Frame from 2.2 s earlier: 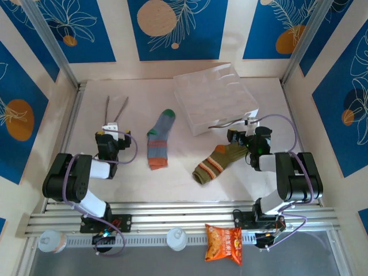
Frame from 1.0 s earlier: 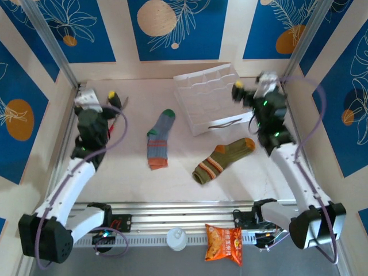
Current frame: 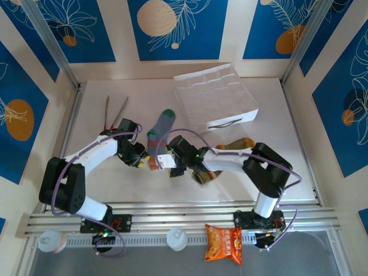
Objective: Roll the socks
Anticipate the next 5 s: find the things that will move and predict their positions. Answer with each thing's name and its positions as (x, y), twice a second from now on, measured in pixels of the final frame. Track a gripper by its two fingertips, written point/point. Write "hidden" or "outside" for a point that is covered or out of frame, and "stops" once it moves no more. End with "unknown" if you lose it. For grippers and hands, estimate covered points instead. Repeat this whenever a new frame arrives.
robot's left gripper: (144, 163)/(147, 159) (147, 162)/(150, 159) (140, 157)/(143, 154) (133, 160)/(136, 157) (134, 167)/(138, 163) (137, 166)/(141, 162) (149, 165)/(152, 162) (152, 160)/(154, 158) stops
robot's right gripper: (170, 169)/(168, 151) (163, 163)/(162, 154) (165, 168)/(164, 159) (162, 164)/(162, 163) (161, 172)/(161, 172) (161, 164)/(161, 164) (161, 161)/(161, 161) (162, 161)/(162, 161) (164, 161)/(169, 157) (157, 166)/(160, 155) (159, 162)/(160, 156)

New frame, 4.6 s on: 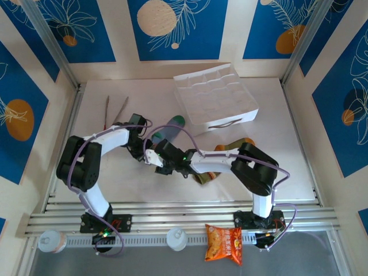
blue-gray sock with green toe and orange cuff: (165, 140) (165, 139) (163, 139) (163, 140) (162, 142) (161, 144) (158, 151) stops
robot's left gripper: (151, 158)/(153, 156) (150, 158)/(152, 155) (143, 153)/(148, 146) (143, 166)/(147, 157) (149, 165)/(153, 157) (147, 169)/(150, 164) (145, 173)/(145, 172) (142, 179)/(142, 178) (143, 178)/(143, 177) (139, 174)/(142, 167) (138, 175)/(144, 162)
robot's right gripper: (158, 166)/(160, 156) (159, 161)/(160, 157) (160, 160)/(160, 160) (160, 162)/(160, 162) (158, 165)/(158, 164) (157, 167)/(158, 166) (161, 175)/(163, 166) (154, 183)/(155, 173) (151, 179)/(151, 175) (153, 175)/(154, 175) (153, 174)/(153, 174)

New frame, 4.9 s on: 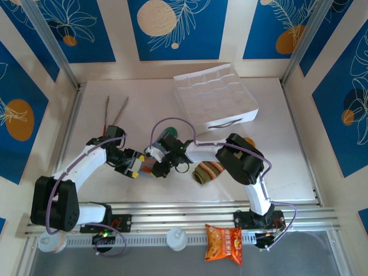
robot's left gripper: (137, 173)/(143, 162) (143, 177)/(148, 167) (145, 174)/(145, 174) (144, 177)/(145, 176) (144, 177)/(144, 176) (137, 179)/(143, 168) (137, 178)/(141, 169) (140, 176)/(143, 170) (141, 176)/(144, 172) stops
robot's right gripper: (153, 174)/(153, 174) (153, 174)/(154, 174) (154, 175)/(154, 174) (157, 183)/(159, 174) (153, 178)/(154, 174) (154, 176)/(154, 175) (152, 176)/(153, 175) (152, 175)/(152, 175) (152, 175)/(153, 175) (161, 180)/(163, 172) (152, 180)/(151, 170)

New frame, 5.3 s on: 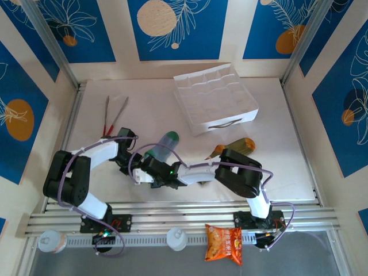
robot's left gripper: (142, 175)/(145, 172) (136, 175)/(143, 164) (136, 173)/(141, 163) (143, 175)/(148, 165) (148, 172)/(148, 171) (149, 173)/(149, 173) (148, 173)/(149, 173) (143, 173)/(147, 168) (133, 174)/(141, 163) (136, 176)/(141, 168) (142, 180)/(148, 172)
robot's right gripper: (151, 175)/(151, 170) (152, 175)/(153, 173) (152, 174)/(153, 173) (153, 173)/(154, 172) (153, 175)/(155, 174) (158, 177)/(160, 168) (154, 176)/(155, 172) (154, 174)/(155, 173) stops

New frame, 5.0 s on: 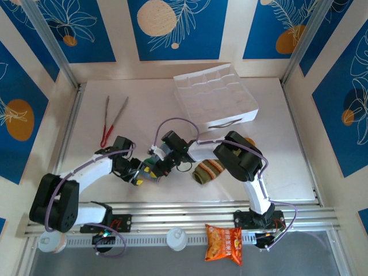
blue-gray sock with green toe and orange cuff: (159, 161) (160, 160) (161, 160) (162, 159) (163, 159) (163, 158) (163, 158) (164, 159) (164, 159) (165, 161) (166, 163)
robot's left gripper: (142, 180)/(148, 172) (148, 179)/(149, 177) (151, 179)/(152, 177) (151, 178)/(152, 177) (144, 184)/(149, 171) (140, 174)/(145, 161) (144, 170)/(146, 165) (145, 173)/(148, 166) (151, 176)/(155, 169) (152, 177)/(154, 174) (153, 179)/(155, 177)
robot's right gripper: (153, 176)/(154, 176) (155, 180)/(157, 176) (159, 184)/(161, 175) (158, 178)/(158, 175) (156, 176)/(157, 175) (156, 176)/(156, 175) (157, 174)/(158, 173) (160, 173)/(160, 173) (160, 174)/(160, 174) (157, 179)/(159, 177) (163, 184)/(165, 174)

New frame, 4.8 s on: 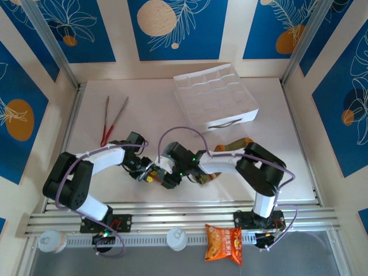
robot's left gripper: (153, 179)/(155, 177) (153, 179)/(155, 177) (153, 179)/(155, 177) (152, 179)/(156, 174) (145, 176)/(153, 161) (144, 171)/(150, 160) (145, 173)/(151, 165) (149, 173)/(151, 170) stops
robot's right gripper: (163, 183)/(166, 175) (160, 187)/(161, 176) (161, 181)/(162, 174) (163, 178)/(163, 176) (161, 177)/(162, 176) (158, 176)/(159, 175) (156, 175)/(156, 174) (155, 175)/(157, 172) (166, 178)/(169, 170) (158, 178)/(159, 168) (158, 172)/(158, 172)

